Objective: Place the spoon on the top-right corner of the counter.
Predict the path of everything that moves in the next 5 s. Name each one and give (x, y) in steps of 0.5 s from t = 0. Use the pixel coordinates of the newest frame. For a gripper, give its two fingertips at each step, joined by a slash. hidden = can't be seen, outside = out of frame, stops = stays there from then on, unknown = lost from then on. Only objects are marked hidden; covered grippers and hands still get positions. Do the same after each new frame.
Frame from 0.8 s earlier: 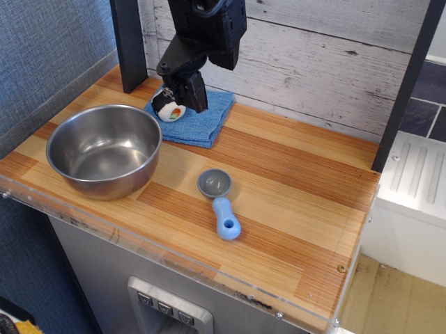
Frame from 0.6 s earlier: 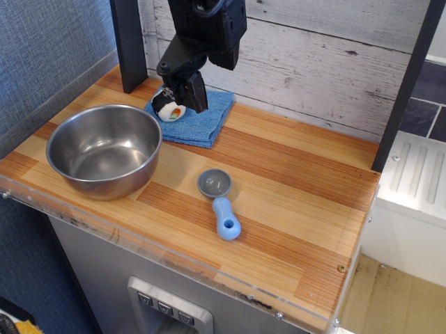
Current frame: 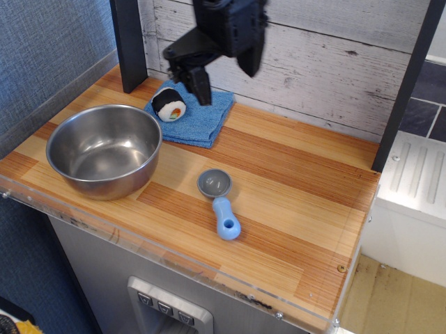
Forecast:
gray spoon with blue handle: (220, 202) (220, 202) (220, 202) (220, 202) (218, 203) (219, 199) (237, 171) (277, 126) (314, 137) (332, 150) (332, 155)
black robot gripper: (206, 105)/(250, 76) (211, 154)/(268, 138) (203, 189)/(262, 183) (197, 212)/(255, 212) (204, 229)/(242, 229) (209, 231)/(240, 230) (226, 203)/(259, 200) (268, 157)/(301, 153) (306, 165)/(337, 161) (323, 177)/(356, 175) (313, 183)/(356, 180)

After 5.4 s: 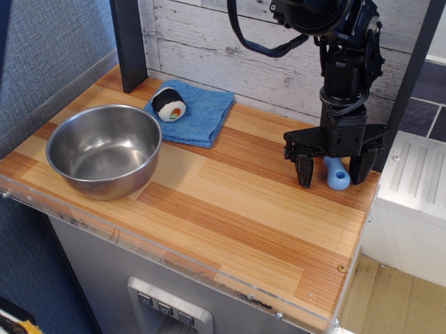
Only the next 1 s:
black robot gripper: (305, 187)/(357, 184) (312, 154)/(371, 149) (294, 132)/(359, 123)

